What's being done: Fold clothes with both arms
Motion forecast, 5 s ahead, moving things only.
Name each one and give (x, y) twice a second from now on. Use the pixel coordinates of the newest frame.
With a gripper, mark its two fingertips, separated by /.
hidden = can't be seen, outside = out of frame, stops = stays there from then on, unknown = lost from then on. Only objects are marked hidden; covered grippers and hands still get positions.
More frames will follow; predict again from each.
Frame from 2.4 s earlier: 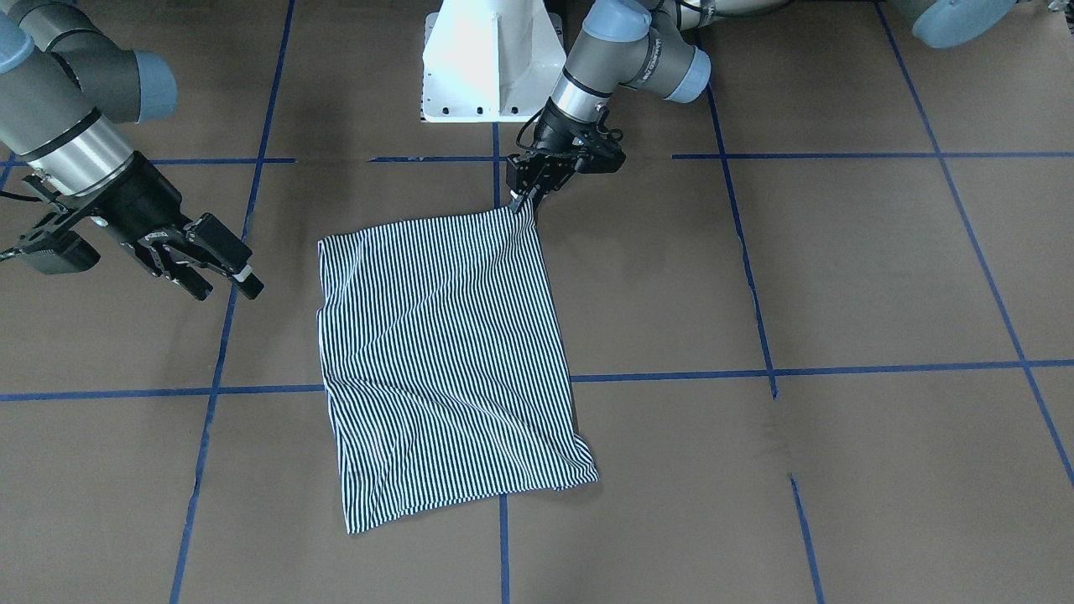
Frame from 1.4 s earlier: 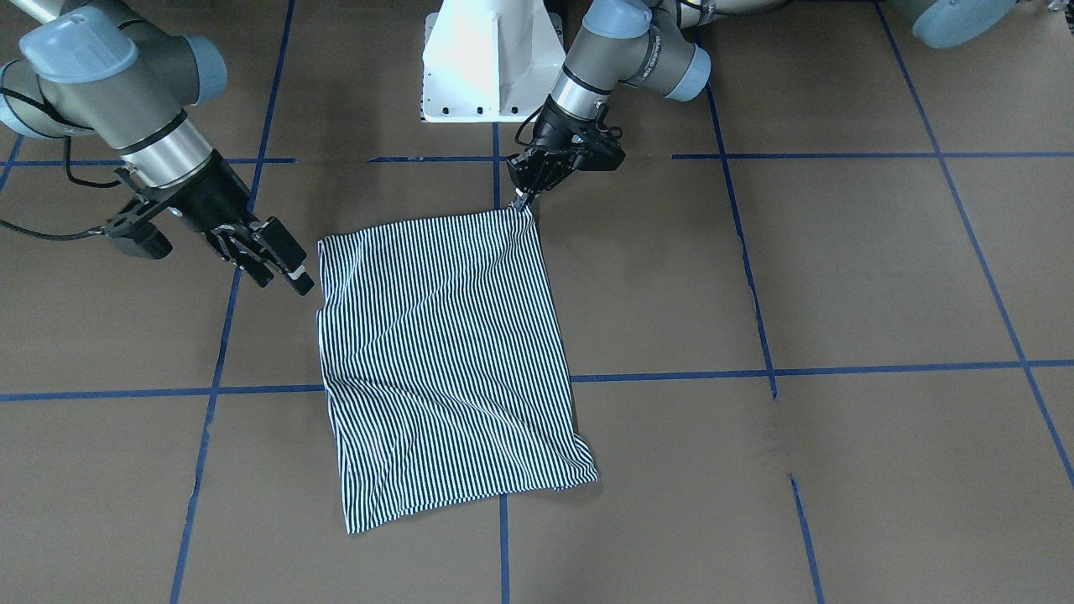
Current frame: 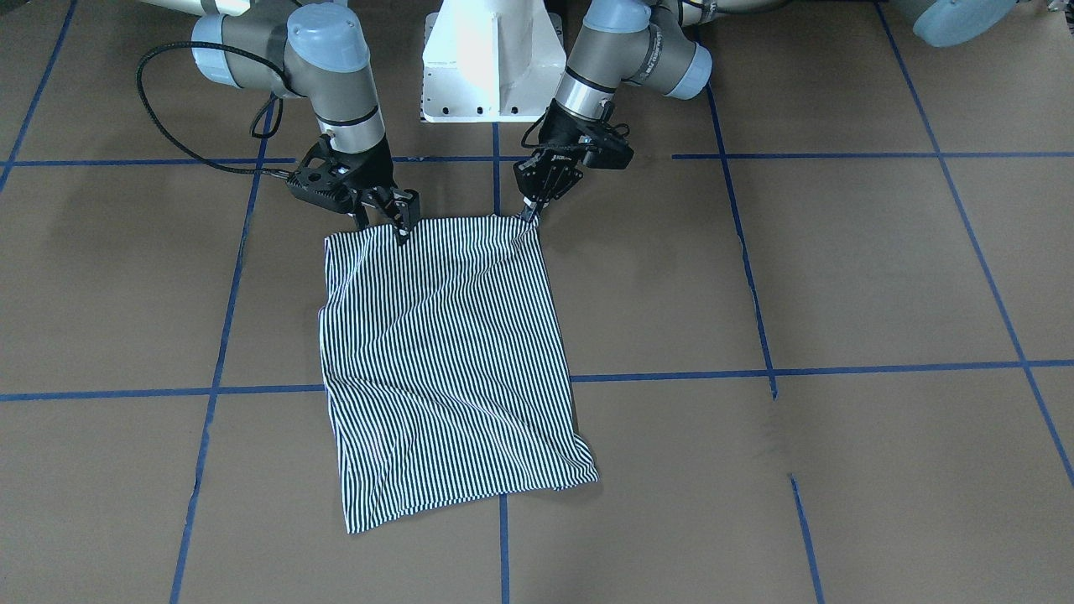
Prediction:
striped garment: (448, 367) (448, 367) (448, 367) (448, 367) (448, 367) (451, 361) (446, 333) (442, 305) (438, 288) (438, 309) (438, 329)
robot's left gripper: (527, 221)/(526, 221) (526, 221)/(525, 221) (525, 220)/(524, 221) (525, 220)/(524, 220) (525, 220)/(523, 220) (517, 191)/(516, 191) (514, 106)/(513, 106) (519, 112)/(517, 111) (524, 201)/(523, 201) (524, 280)/(523, 280) (530, 325)/(529, 325)
robot's right gripper: (403, 242)/(367, 229) (398, 251)/(365, 239) (398, 255)/(366, 242) (394, 254)/(369, 245) (382, 253)/(380, 252) (388, 232)/(386, 232) (369, 148)/(367, 147) (370, 162)/(368, 161) (374, 234)/(372, 233) (398, 312)/(395, 311) (383, 353)/(381, 352)

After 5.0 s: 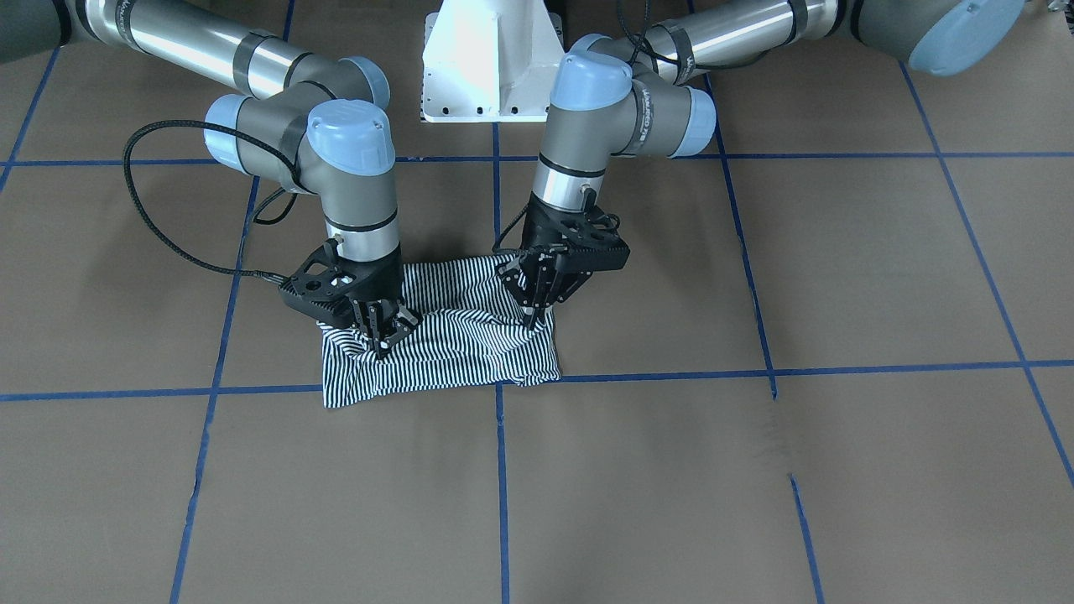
striped garment: (438, 331) (437, 335) (435, 339) (435, 341) (435, 341) (435, 341) (435, 341) (436, 343) (438, 345) stops
robot's left gripper: (532, 328)/(530, 328) (539, 357)/(537, 357) (550, 368)/(532, 371) (595, 364)/(538, 361) (625, 361)/(566, 353) (626, 354)/(566, 345) stops
robot's right gripper: (383, 355)/(381, 354) (391, 381)/(389, 380) (394, 392)/(387, 389) (423, 391)/(370, 377) (469, 344)/(405, 340) (492, 321)/(430, 322) (493, 314)/(433, 317) (477, 337)/(417, 338) (471, 389)/(408, 387) (469, 447)/(401, 443) (489, 435)/(418, 433)

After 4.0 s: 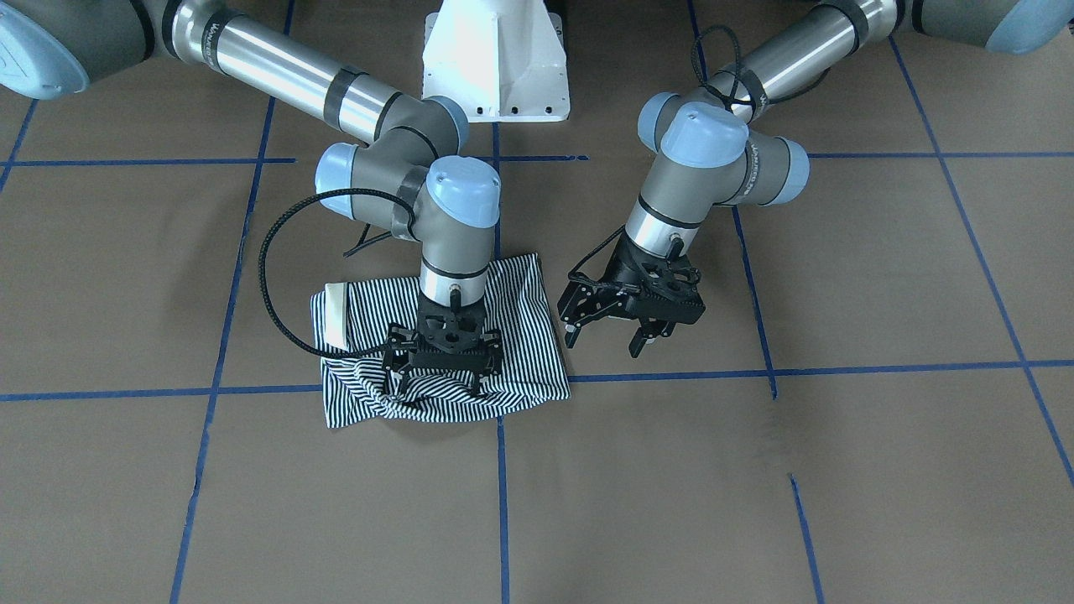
robot's left gripper: (629, 354)/(570, 344) (633, 353)/(574, 344) (633, 352)/(574, 343) (629, 350)/(571, 340) (624, 344)/(565, 333) (626, 343)/(567, 332) (629, 342)/(569, 331) (630, 342)/(570, 331) (634, 339)/(575, 328) (636, 337)/(577, 325) (633, 320)/(574, 307)
robot's right gripper: (471, 393)/(408, 391) (470, 448)/(401, 445) (488, 433)/(416, 431) (448, 386)/(378, 387) (420, 377)/(351, 382) (400, 375)/(333, 384) (412, 366)/(348, 375) (422, 382)/(359, 390) (406, 415)/(342, 420) (374, 454)/(304, 456) (311, 463)/(231, 471)

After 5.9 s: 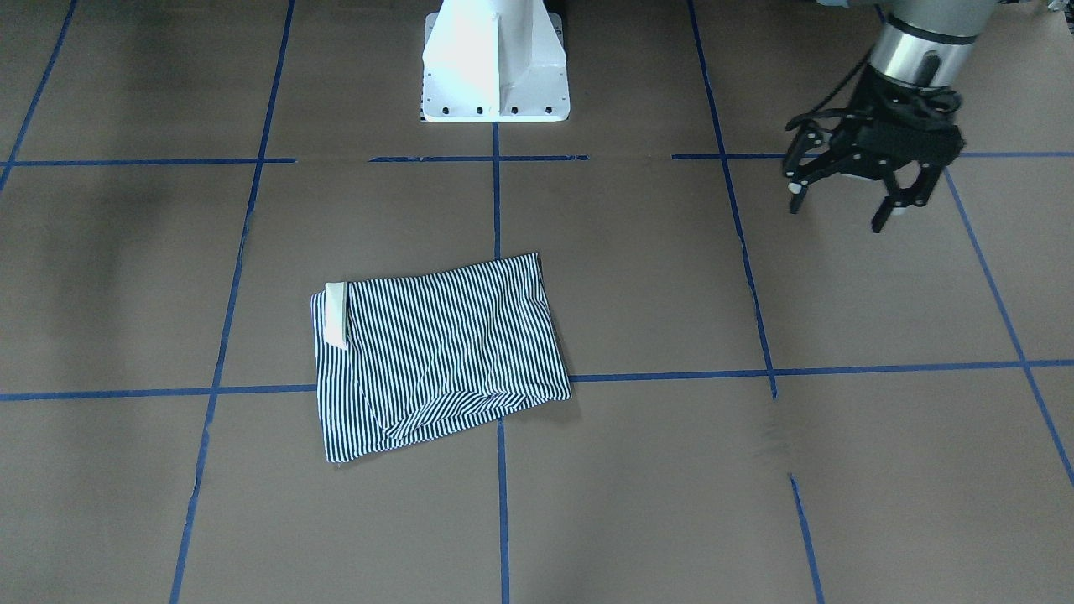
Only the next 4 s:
robot's left gripper: (868, 230)/(794, 212) outside/(1036, 218) outside outside outside stops

